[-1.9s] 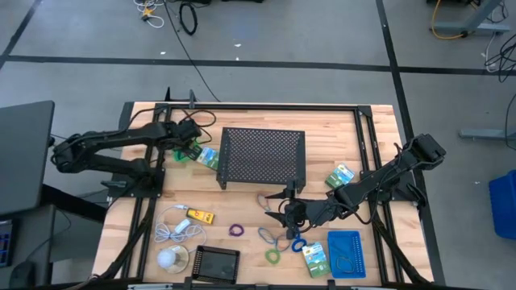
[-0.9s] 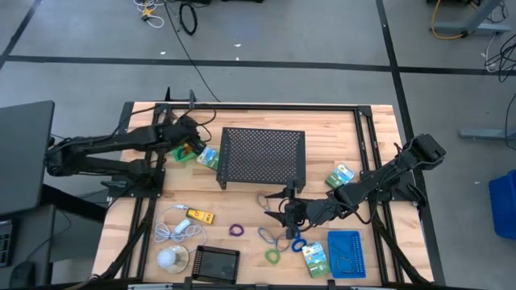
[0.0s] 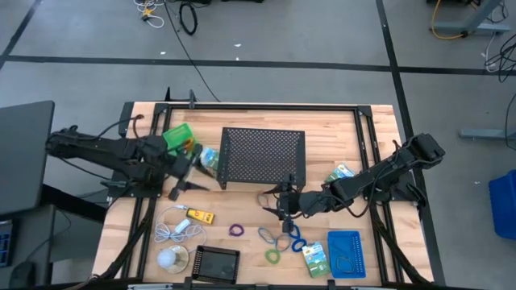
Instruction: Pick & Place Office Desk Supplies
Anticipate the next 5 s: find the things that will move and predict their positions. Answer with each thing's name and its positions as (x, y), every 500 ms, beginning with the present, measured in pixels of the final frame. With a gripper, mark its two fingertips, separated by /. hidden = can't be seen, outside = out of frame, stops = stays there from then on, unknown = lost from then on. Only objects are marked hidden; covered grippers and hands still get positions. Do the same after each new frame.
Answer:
blue hair tie: (294, 232) (294, 232) hidden hidden hidden hidden hidden hidden hidden hidden (236, 212)
robot's left gripper: (216, 178)/(210, 189) (211, 193)/(204, 204) (215, 191)/(208, 202) (217, 190)/(212, 201) (217, 190)/(212, 202) (217, 190)/(212, 202) (217, 191)/(211, 202) (218, 189)/(212, 200) (218, 189)/(213, 200) (220, 189)/(215, 200) (222, 194)/(216, 206)
robot's right gripper: (263, 208)/(263, 194) (264, 220)/(263, 206) (287, 229)/(287, 216) (294, 238)/(295, 226) (293, 246)/(294, 236) (294, 241)/(296, 231) (292, 234)/(293, 229) (292, 232)/(292, 232) (282, 224)/(282, 224) (245, 214)/(245, 214) (240, 221)/(240, 221)

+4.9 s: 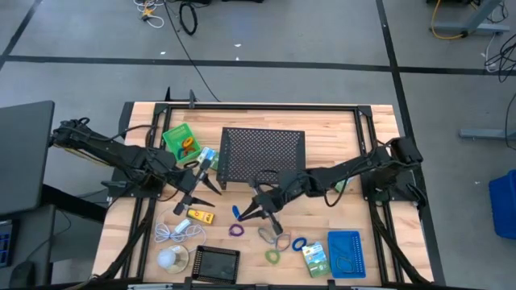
blue hair tie: (236, 212) (237, 213) (237, 212) (237, 211) (237, 211) (237, 211) (234, 209) (231, 206) (220, 171) (202, 143) hidden
robot's left gripper: (222, 195)/(215, 206) (233, 199)/(226, 210) (234, 203)/(225, 213) (242, 204)/(234, 213) (241, 203)/(234, 211) (240, 204)/(236, 208) (238, 207)/(238, 207) (233, 201)/(232, 202) (222, 167)/(222, 168) (200, 139)/(200, 139) (185, 130)/(186, 130)
robot's right gripper: (239, 221)/(239, 221) (240, 221)/(240, 221) (240, 219)/(240, 219) (239, 217)/(239, 217) (240, 218)/(240, 218) (240, 217)/(240, 217) (239, 217)/(236, 212) (246, 223)/(239, 209) (253, 229)/(249, 217) (255, 235)/(251, 223) (255, 235)/(251, 223)

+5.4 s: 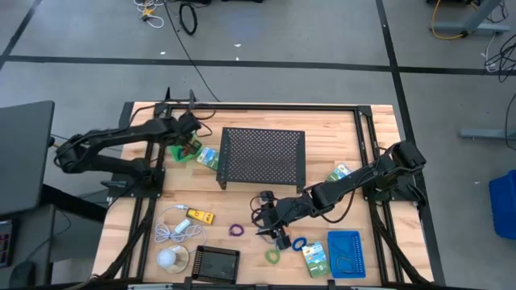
blue hair tie: (299, 244) (299, 244) (299, 244) hidden hidden hidden hidden hidden (269, 220) (253, 201) (239, 175)
robot's left gripper: (184, 135)/(185, 136) (182, 124)/(189, 129) (220, 136)/(220, 148) (225, 166)/(221, 178) (225, 165)/(221, 178) (225, 165)/(221, 178) (226, 165)/(221, 178) (225, 165)/(221, 178) (225, 165)/(221, 178) (227, 166)/(222, 179) (236, 165)/(232, 178)
robot's right gripper: (256, 235)/(253, 223) (257, 235)/(253, 223) (266, 230)/(264, 219) (293, 245)/(292, 234) (300, 242)/(299, 232) (300, 243)/(299, 232) (298, 233)/(298, 232) (293, 224)/(293, 224) (287, 215)/(287, 215) (248, 201)/(248, 201) (240, 165)/(240, 164)

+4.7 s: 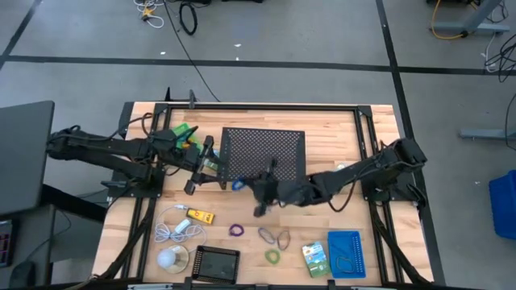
blue hair tie: (239, 184) (239, 167) (239, 163) (238, 160) (238, 161) (230, 155) (204, 144) hidden hidden hidden hidden
robot's left gripper: (230, 167)/(225, 180) (239, 160)/(236, 172) (240, 153)/(239, 165) (240, 153)/(240, 158) (239, 157)/(239, 158) (231, 151)/(232, 153) (201, 139)/(201, 140) (187, 139)/(188, 140) (185, 141)/(186, 141) (181, 143)/(184, 145) (176, 133)/(186, 138)
robot's right gripper: (240, 178)/(240, 178) (241, 161)/(242, 160) (242, 159)/(242, 158) (240, 159)/(241, 158) (238, 165)/(240, 159) (245, 175)/(251, 161) (259, 201)/(262, 186) (271, 211)/(273, 196) (277, 218)/(279, 203) stops

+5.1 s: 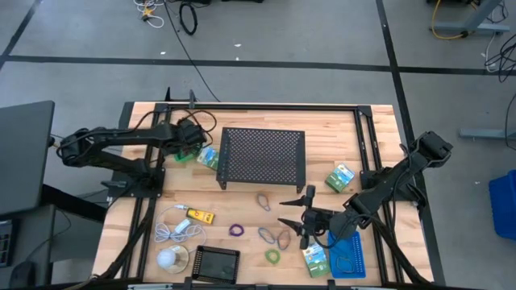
robot's left gripper: (177, 130)/(187, 136) (179, 123)/(190, 129) (199, 120)/(208, 128) (223, 148)/(225, 160) (224, 160)/(224, 173) stops
robot's right gripper: (277, 218)/(279, 203) (276, 214)/(278, 199) (276, 218)/(277, 203) (285, 232)/(283, 221) (286, 237)/(285, 227) (286, 236)/(286, 226) (287, 230)/(287, 226) (288, 230)/(288, 230) (294, 226)/(294, 226) (326, 230)/(326, 230) (344, 244)/(344, 244)

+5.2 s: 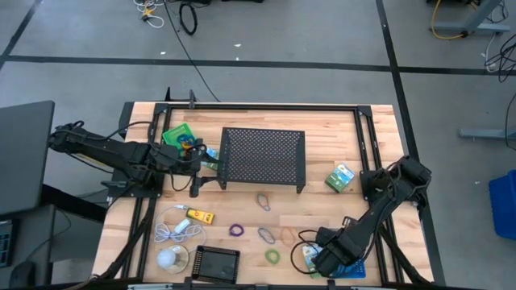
robot's right gripper: (345, 248)/(345, 248) (348, 242)/(350, 239) (333, 235)/(339, 223) (295, 238)/(297, 224) (290, 250)/(289, 236) (289, 250)/(288, 237) (288, 242)/(288, 242) (292, 235)/(292, 235) (288, 251)/(288, 249) (283, 249)/(283, 238) (286, 250)/(286, 241)

